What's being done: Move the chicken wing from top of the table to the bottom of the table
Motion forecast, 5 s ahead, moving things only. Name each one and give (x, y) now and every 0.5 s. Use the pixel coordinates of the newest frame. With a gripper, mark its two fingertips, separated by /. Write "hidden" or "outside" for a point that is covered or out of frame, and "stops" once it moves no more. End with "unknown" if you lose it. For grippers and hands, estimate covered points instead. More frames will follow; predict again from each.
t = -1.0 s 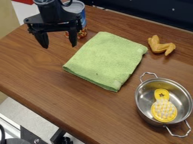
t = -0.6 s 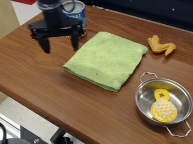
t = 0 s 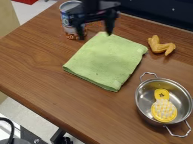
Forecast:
toy chicken wing: (161, 46) (161, 46) (161, 46) (161, 46) (161, 46) (161, 46) (162, 47) (157, 40) (150, 27) (116, 46) (101, 74)
black robot gripper: (82, 40)/(109, 35) (116, 33)/(140, 27) (132, 32)/(153, 26) (141, 37)/(161, 31) (147, 45)/(167, 39) (148, 49)/(163, 43) (148, 49)/(161, 45) (143, 42)/(157, 38) (134, 30)/(150, 26) (100, 46)/(117, 42) (86, 72)/(104, 71)

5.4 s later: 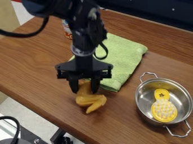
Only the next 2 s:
toy chicken wing: (89, 97) (92, 99) (95, 101) stops
black robot gripper: (75, 93)/(94, 93) (75, 95)/(99, 95) (75, 96)/(105, 96) (74, 77)/(104, 73) (70, 55)/(99, 55)

